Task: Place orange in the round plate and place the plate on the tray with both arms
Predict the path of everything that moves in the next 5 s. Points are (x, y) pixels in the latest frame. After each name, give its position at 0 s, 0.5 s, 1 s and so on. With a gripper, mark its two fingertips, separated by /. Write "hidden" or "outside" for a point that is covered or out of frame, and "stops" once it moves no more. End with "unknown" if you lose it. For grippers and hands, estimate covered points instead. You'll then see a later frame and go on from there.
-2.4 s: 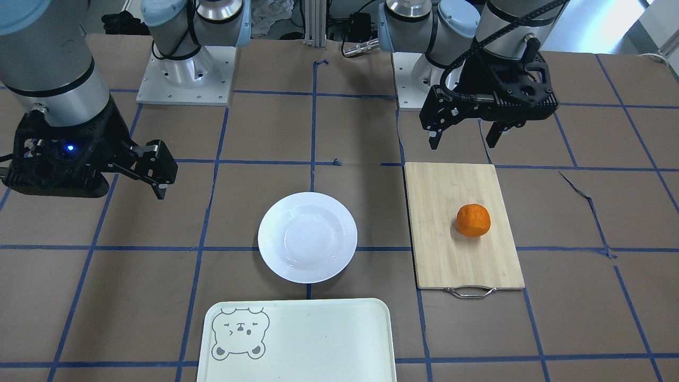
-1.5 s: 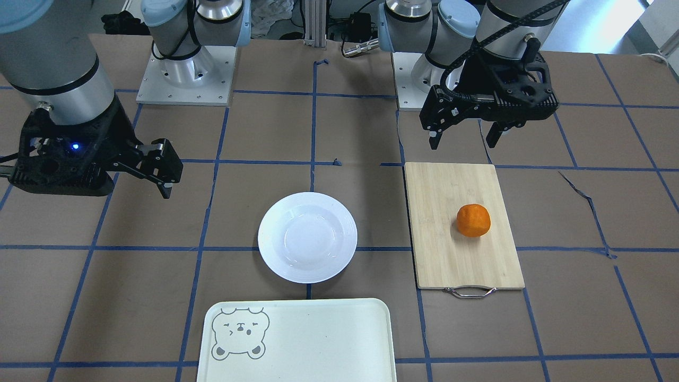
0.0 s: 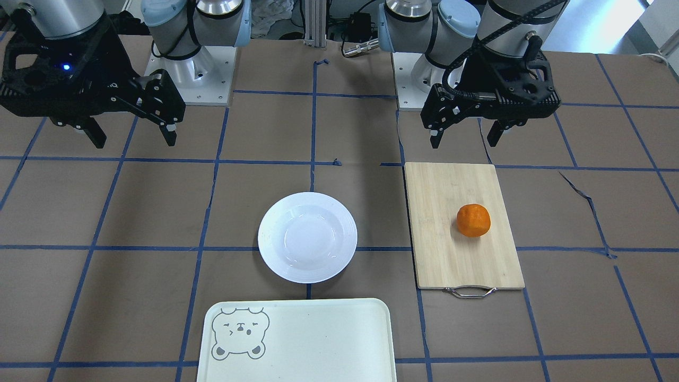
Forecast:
orange: (473, 221) (473, 221) (473, 221) (473, 221) (473, 221) (473, 221) (473, 221) (473, 221) (461, 223) (430, 230) (399, 237)
robot's left gripper: (488, 143)/(436, 145) (488, 143)/(436, 145) (488, 143)/(435, 145) (490, 145)/(438, 146) (489, 166)/(444, 168) (498, 190)/(460, 193) (489, 207)/(453, 207) (490, 215)/(455, 214) (489, 218)/(461, 217) (485, 226)/(456, 227) (416, 225)/(391, 234)
robot's right gripper: (172, 143)/(107, 146) (179, 147)/(117, 150) (179, 153)/(117, 156) stops

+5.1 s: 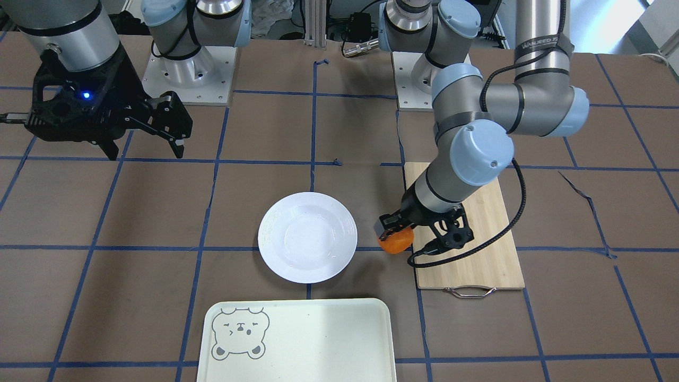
orange: (396, 238) (345, 235) (309, 235) (305, 239) (302, 243) (300, 245) (299, 246) (299, 245) (303, 242) (308, 239) (309, 246)
robot's left gripper: (406, 226)/(380, 236) (334, 229)/(312, 242) (319, 222)/(297, 238) (335, 230)/(307, 250) (398, 216)/(361, 231) (453, 169)/(403, 175) (472, 145)/(420, 147) (481, 136)/(428, 138) stops
robot's right gripper: (179, 155)/(119, 158) (179, 156)/(119, 158) (178, 154)/(117, 156) (174, 143)/(111, 145) (203, 196)/(149, 199) (241, 244)/(197, 247) (254, 252)/(217, 254) (271, 245)/(236, 245) (282, 237)/(249, 238) (289, 234)/(262, 234) (285, 235)/(274, 234)

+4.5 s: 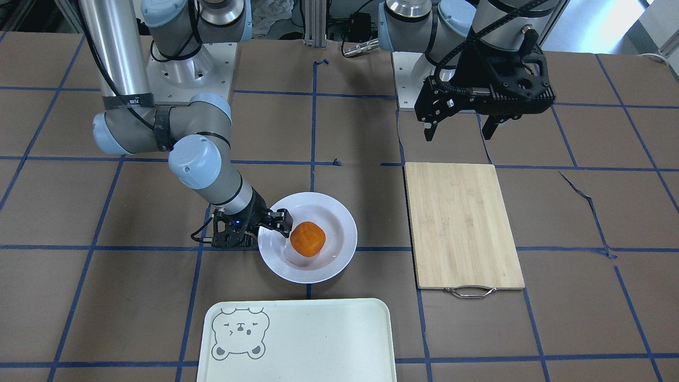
orange: (308, 239) (309, 246) (311, 254) (313, 263) (313, 289) (309, 343) (305, 367) (301, 377) (297, 380) (293, 380) (289, 381)
white round plate: (308, 237) (306, 242) (305, 247) (302, 253) (296, 276) (288, 325) (285, 351) (285, 365) stops
robot's right gripper: (289, 234)/(262, 234) (285, 235)/(274, 234) (281, 240)/(275, 239) (274, 249)/(271, 248) (269, 260)/(266, 260) (257, 316)/(254, 316) (254, 371)/(251, 370) (249, 376)/(243, 374) (231, 366)/(195, 355) (178, 292)/(130, 278) (160, 209)/(104, 196)

